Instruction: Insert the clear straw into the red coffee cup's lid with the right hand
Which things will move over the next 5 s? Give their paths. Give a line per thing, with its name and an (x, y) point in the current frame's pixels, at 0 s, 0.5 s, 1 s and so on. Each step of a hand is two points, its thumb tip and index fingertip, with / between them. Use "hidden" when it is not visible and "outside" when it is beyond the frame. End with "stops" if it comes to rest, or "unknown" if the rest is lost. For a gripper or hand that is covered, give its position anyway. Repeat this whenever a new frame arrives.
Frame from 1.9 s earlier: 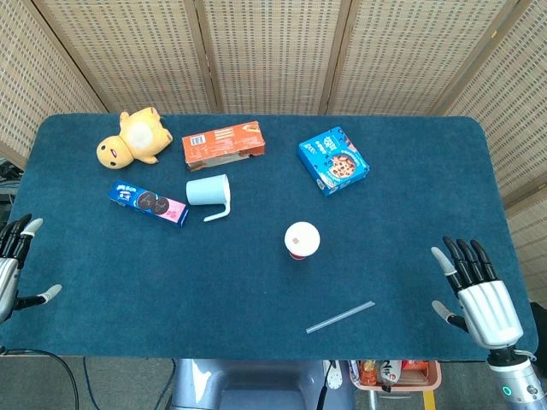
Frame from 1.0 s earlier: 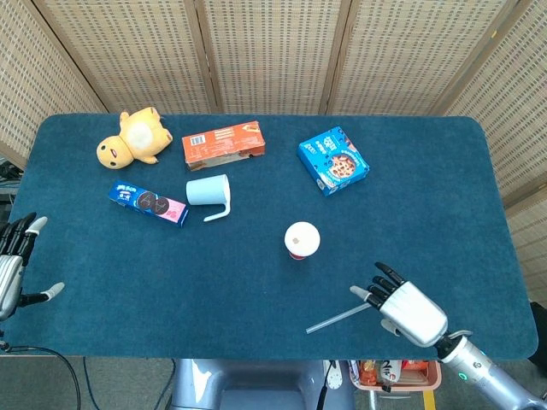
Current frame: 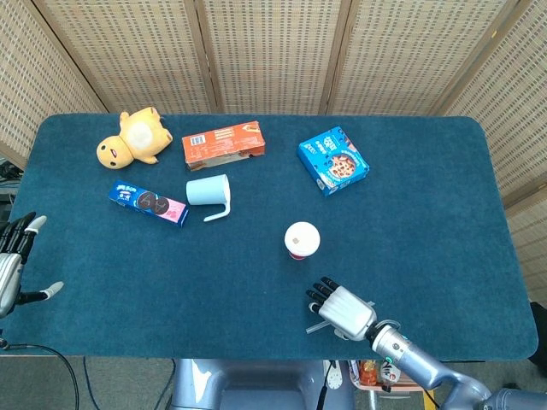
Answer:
clear straw: (340, 317) (340, 317) (340, 317) (341, 317) (342, 318) (343, 320) (344, 322) (363, 297) (379, 259) (341, 223) (308, 217)
right robot hand: (335, 331)/(310, 306) (327, 329)/(309, 313) (327, 329)/(313, 315) (329, 330)/(316, 318) (328, 330)/(317, 320) (328, 330)/(318, 320) (328, 331)/(320, 322) (347, 304)/(345, 296) (362, 260)/(366, 254) (326, 218)/(334, 212) (296, 210)/(303, 205)

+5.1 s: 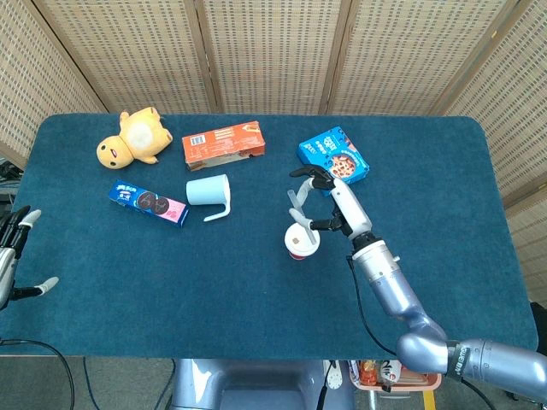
clear straw: (303, 217) (283, 211) (276, 211) (281, 213) (285, 215) (285, 217) (286, 219) (294, 226) (295, 233) (293, 236) (294, 240)
right robot hand: (291, 210)/(297, 205) (270, 203)/(276, 199) (263, 203)/(269, 199) (269, 204)/(275, 200) (273, 207)/(279, 202) (273, 208)/(280, 205) (275, 210)/(281, 206) (283, 218)/(289, 214) (285, 226)/(291, 222) (285, 230)/(290, 224) (285, 234)/(287, 224)

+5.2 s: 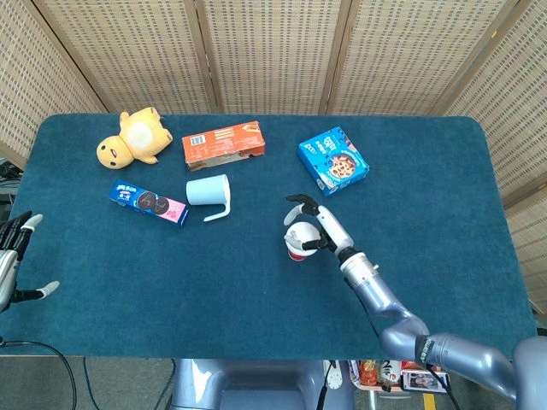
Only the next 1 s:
right robot hand: (285, 237)/(285, 224) (284, 244)/(283, 219) (289, 253)/(288, 192)

